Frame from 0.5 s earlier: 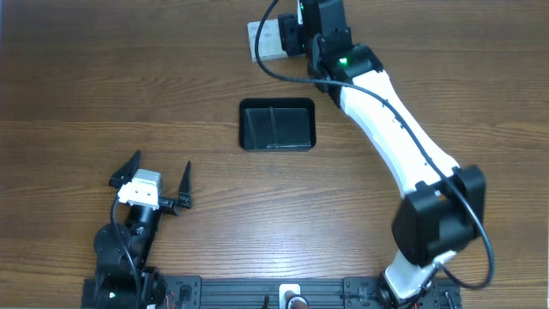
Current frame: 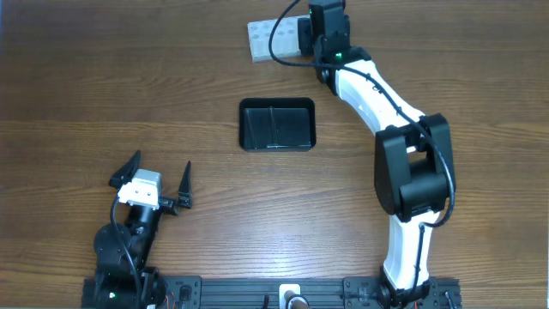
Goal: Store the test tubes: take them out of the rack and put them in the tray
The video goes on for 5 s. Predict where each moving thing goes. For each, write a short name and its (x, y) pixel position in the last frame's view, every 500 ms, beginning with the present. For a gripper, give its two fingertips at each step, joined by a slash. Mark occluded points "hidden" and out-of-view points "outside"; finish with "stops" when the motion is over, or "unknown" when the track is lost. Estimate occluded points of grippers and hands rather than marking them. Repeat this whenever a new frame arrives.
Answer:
robot's right gripper: (308, 23)/(333, 20) (309, 21)/(331, 19) (313, 18)/(326, 17) (312, 18)/(320, 17) (310, 19)/(318, 19) (313, 19)/(315, 19) (314, 14)/(317, 14) outside (297, 72)/(300, 72) (290, 106)/(293, 105) (289, 110)/(292, 110)

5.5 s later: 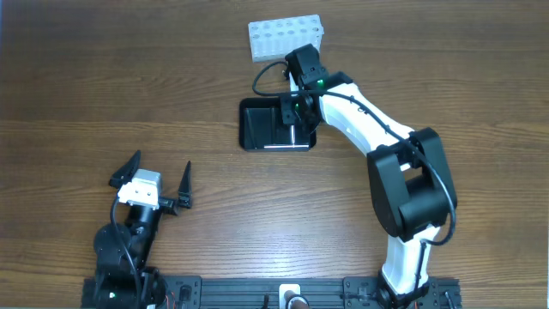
robot's right gripper: (288, 115)/(294, 115) (285, 119)/(298, 118) (304, 67)/(333, 60) (374, 101)/(427, 93) (372, 152)/(422, 146) (370, 161)/(417, 158) (381, 156)/(429, 157) stops

